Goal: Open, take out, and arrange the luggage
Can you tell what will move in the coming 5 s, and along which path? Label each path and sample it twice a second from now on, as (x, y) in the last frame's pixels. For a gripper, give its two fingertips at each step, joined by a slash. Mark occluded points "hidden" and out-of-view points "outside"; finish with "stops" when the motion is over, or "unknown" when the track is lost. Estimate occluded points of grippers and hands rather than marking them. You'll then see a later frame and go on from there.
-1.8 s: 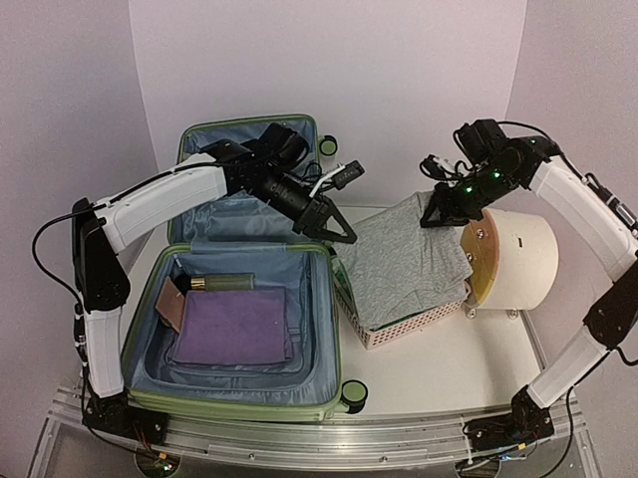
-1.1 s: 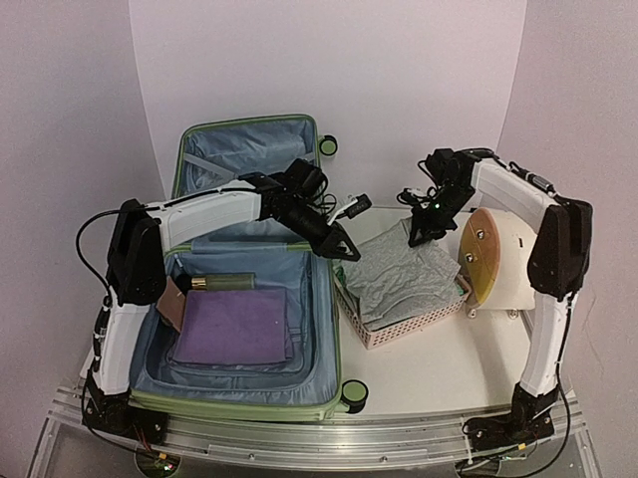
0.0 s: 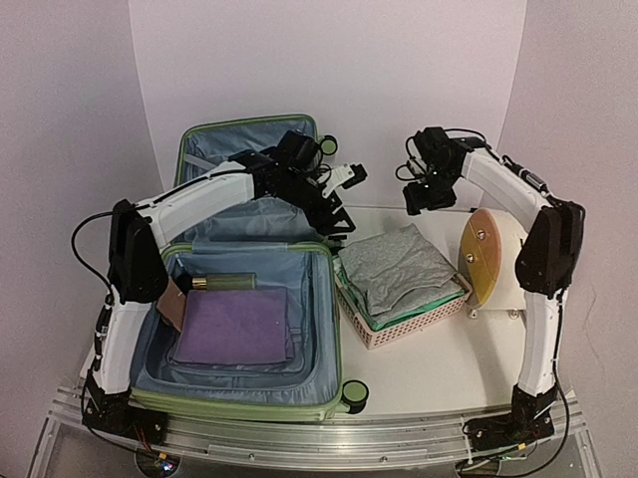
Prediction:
folded purple shirt: (232, 327) (230, 327) (228, 327) (226, 327) (232, 326) (237, 325) (237, 325) (238, 325) (238, 313) (242, 283) (277, 233)
robot's left gripper: (338, 205)/(351, 228) (209, 239)/(228, 238) (187, 294)/(213, 290) (184, 305)/(209, 300) (185, 304)/(209, 300) (182, 295)/(208, 293) (193, 302)/(211, 301) (205, 304)/(212, 303) (208, 296)/(210, 295) (209, 249)/(210, 249) (227, 203)/(229, 203)
robot's right gripper: (408, 212)/(430, 207) (274, 252)/(297, 251) (264, 320)/(291, 318) (261, 314)/(277, 315) (273, 311)/(274, 311) (282, 303)/(283, 303) (277, 307)/(291, 309) (268, 304)/(284, 306) (274, 303)/(275, 303) (273, 249)/(274, 249) (297, 193)/(299, 193)

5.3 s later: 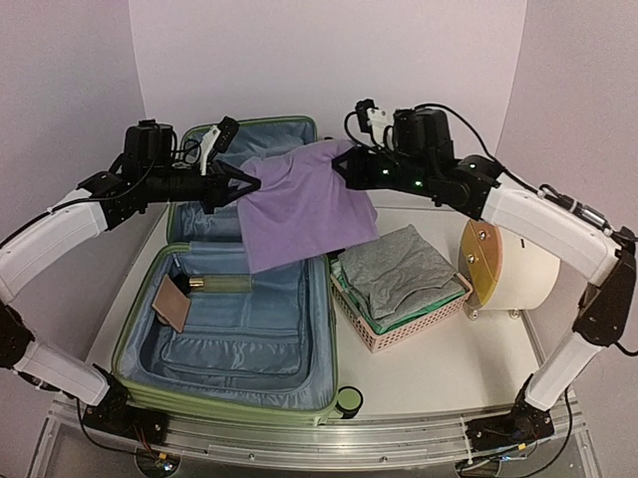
folded purple shirt: (306, 204) (387, 224) (419, 249) (421, 263) (423, 264) (432, 253) (451, 257) (427, 270) (419, 269) (413, 267) (410, 266)
robot's left gripper: (256, 182)/(257, 184) (336, 212)/(337, 213) (374, 241)/(376, 242) (383, 257)/(384, 258) (384, 255)/(386, 256) (402, 251)/(403, 251) (419, 260)/(420, 260) (393, 260)/(395, 259) (368, 256)/(377, 256) (354, 241)/(366, 243) (339, 263)/(355, 265)
robot's right gripper: (336, 164)/(337, 164) (415, 173)/(417, 173) (450, 202)/(452, 202) (442, 225)/(443, 224) (443, 225)/(445, 225) (455, 203)/(457, 202) (470, 207)/(472, 207) (438, 230)/(440, 230) (421, 235)/(434, 233) (424, 211)/(448, 208) (391, 234)/(396, 234)

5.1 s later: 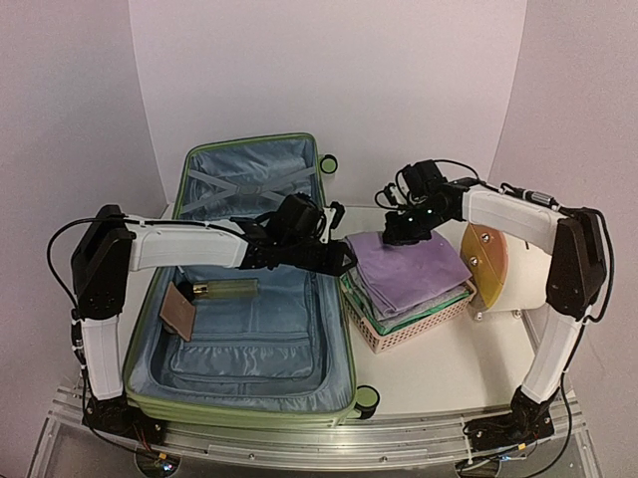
folded grey shirt: (404, 280) (404, 280) (404, 280) (404, 281) (404, 283) (405, 277) (406, 262) (400, 246) (395, 231) stops
folded purple shirt: (410, 266) (409, 266) (408, 268) (408, 271) (408, 274) (409, 268) (410, 252) (402, 235) (394, 219) stops
pink perforated basket: (405, 301) (405, 301) (405, 301) (406, 301) (407, 302) (407, 296) (406, 282) (400, 262) (394, 247) stops
round cream drawer organizer: (511, 262) (511, 262) (511, 262) (511, 262) (511, 262) (512, 261) (512, 256) (492, 241) stops
robot's left gripper: (337, 261)/(353, 263) (329, 236)/(347, 245) (256, 243)/(272, 259) (246, 257)/(262, 273) (249, 255)/(257, 283) (261, 263)/(263, 290) (256, 259)/(256, 286) (252, 258)/(251, 285) (245, 258)/(246, 283) (238, 258)/(241, 282) (233, 256)/(237, 277)
robot's right gripper: (383, 240)/(386, 240) (366, 248)/(370, 248) (382, 234)/(391, 233) (389, 282)/(399, 280) (377, 276)/(401, 273) (374, 279)/(397, 279) (379, 262)/(400, 262) (375, 244)/(393, 238) (379, 226)/(397, 214) (381, 240)/(399, 234) (378, 207)/(378, 207)

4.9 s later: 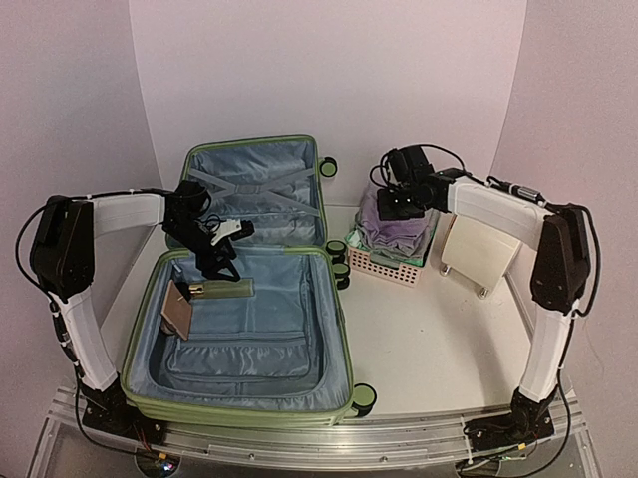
folded grey shirt: (395, 229) (391, 227) (391, 227) (391, 224) (391, 215) stops
folded purple shirt: (393, 216) (391, 216) (391, 216) (391, 211) (388, 204) stops
green hard-shell suitcase: (242, 289) (242, 289) (242, 289) (242, 289) (242, 289) (242, 289) (242, 289) (242, 289) (242, 289) (242, 291) (242, 311)
pink perforated basket: (394, 247) (389, 246) (389, 246) (389, 245) (393, 233) stops
round cream drawer organizer: (487, 239) (487, 239) (487, 239) (487, 239) (487, 239) (487, 239) (487, 238) (493, 254) (492, 276) (481, 274) (481, 274)
frosted bottle with gold cap: (221, 289) (221, 289) (221, 289) (221, 289) (221, 289) (221, 289) (221, 289) (221, 289) (221, 289) (221, 290) (222, 304)
robot's left gripper: (233, 255)/(237, 277) (233, 255)/(237, 276) (233, 255)/(237, 277) (233, 255)/(237, 276) (233, 255)/(237, 276) (233, 255)/(237, 277) (231, 251)/(235, 273) (230, 250)/(235, 272) (230, 247)/(236, 269) (231, 247)/(236, 268) (233, 208)/(240, 232)
robot's right gripper: (386, 211)/(386, 211) (352, 218)/(352, 218) (373, 233)/(378, 233) (400, 279)/(402, 279) (413, 249)/(418, 249) (412, 171)/(446, 176) (452, 186)/(486, 184) (468, 211)/(495, 202) (448, 246)/(470, 227) (435, 225)/(465, 205) (404, 207)/(431, 203)

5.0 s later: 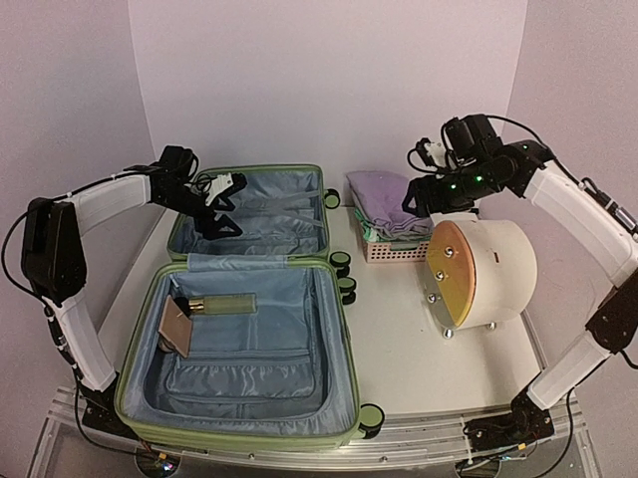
round cream drawer organizer: (481, 274) (481, 274) (481, 274) (477, 272) (473, 269) (466, 265) stops
frosted bottle with gold cap: (222, 304) (222, 304) (222, 304) (222, 304) (222, 304) (222, 304) (222, 304) (222, 304) (223, 304) (228, 308) (239, 296)
robot's left gripper: (233, 208)/(240, 232) (233, 212)/(240, 237) (232, 217)/(238, 242) (232, 217)/(238, 242) (232, 218)/(238, 243) (230, 216)/(237, 241) (230, 249)/(225, 276) (204, 278)/(190, 308) (217, 289)/(217, 311) (222, 306)/(221, 322) (237, 290)/(238, 303)
robot's right gripper: (404, 207)/(431, 203) (437, 268)/(442, 235) (451, 266)/(448, 242) (446, 256)/(445, 247) (413, 257)/(411, 248) (402, 253)/(401, 244) (380, 266)/(381, 225) (326, 206)/(345, 167) (301, 219)/(321, 186) (299, 219)/(319, 187) (302, 199)/(331, 181)

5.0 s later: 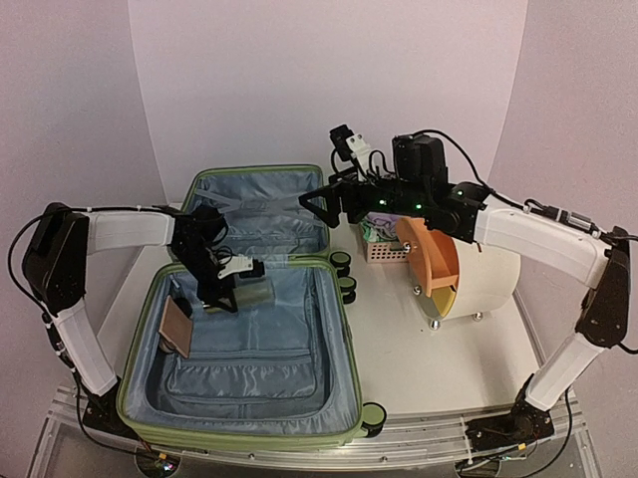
frosted bottle with gold cap: (239, 296) (262, 226) (269, 200) (272, 192) (279, 190) (333, 176) (409, 159) (417, 191) (422, 212) (423, 212) (425, 207)
robot's left gripper: (235, 295)/(235, 308) (267, 211)/(271, 218) (272, 203)/(275, 207) (275, 196)/(278, 200) (275, 193)/(278, 197) (267, 177)/(273, 196) (262, 204)/(269, 225) (260, 210)/(267, 232) stops
robot's right gripper: (301, 200)/(329, 181) (290, 152)/(314, 151) (277, 150)/(297, 156) (277, 162)/(301, 173) (265, 167)/(274, 171) (304, 169)/(320, 167) (420, 145)/(439, 144) (407, 183)/(425, 180) (404, 205)/(421, 204) (407, 203)/(424, 206) (411, 208)/(428, 206)

